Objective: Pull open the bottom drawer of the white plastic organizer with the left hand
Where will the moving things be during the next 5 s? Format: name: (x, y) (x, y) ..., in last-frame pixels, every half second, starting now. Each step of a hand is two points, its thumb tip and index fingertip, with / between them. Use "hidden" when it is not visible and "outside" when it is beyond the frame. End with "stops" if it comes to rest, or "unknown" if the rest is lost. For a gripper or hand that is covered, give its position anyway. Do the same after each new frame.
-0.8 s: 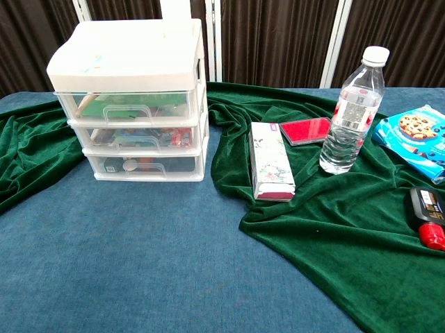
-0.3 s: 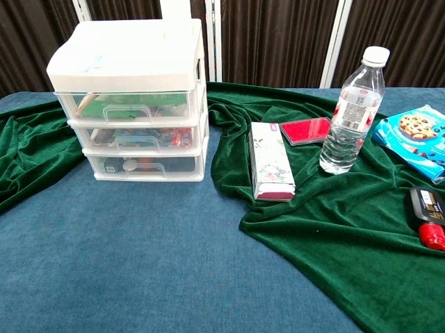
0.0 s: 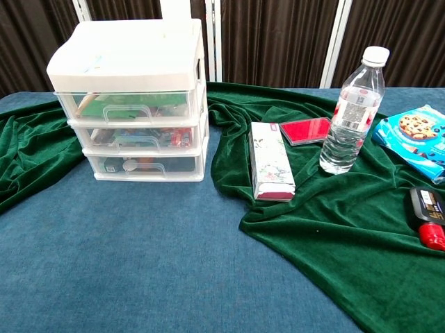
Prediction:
clear plastic drawer with markers: (152, 144) (152, 144) (152, 144) (152, 144) (152, 144) (152, 144) (153, 144) (153, 146) (153, 153) (152, 156) (152, 157)
left robot hand: outside outside (57, 185)/(80, 157) (108, 188)/(125, 170) (133, 192)/(146, 175) (146, 192)/(157, 175) (153, 190)/(164, 175) (155, 193)/(167, 178) (152, 202)/(167, 186) (134, 211)/(152, 191) (115, 223)/(137, 192)

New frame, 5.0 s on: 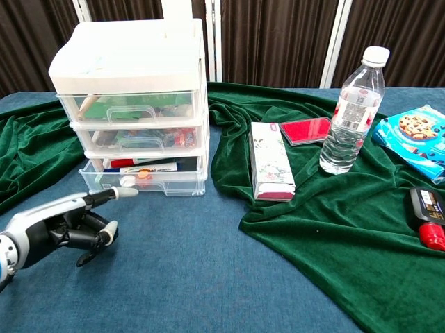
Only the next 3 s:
clear plastic drawer with markers: (152, 157) (152, 157) (152, 157) (151, 164) (150, 177) (149, 184) (149, 184)
left robot hand: (115, 223)/(137, 192) (98, 201)/(126, 153) (106, 194)/(132, 163) (110, 197)/(134, 182) (108, 209)/(134, 204) (104, 213)/(131, 186) (63, 203)/(87, 140)

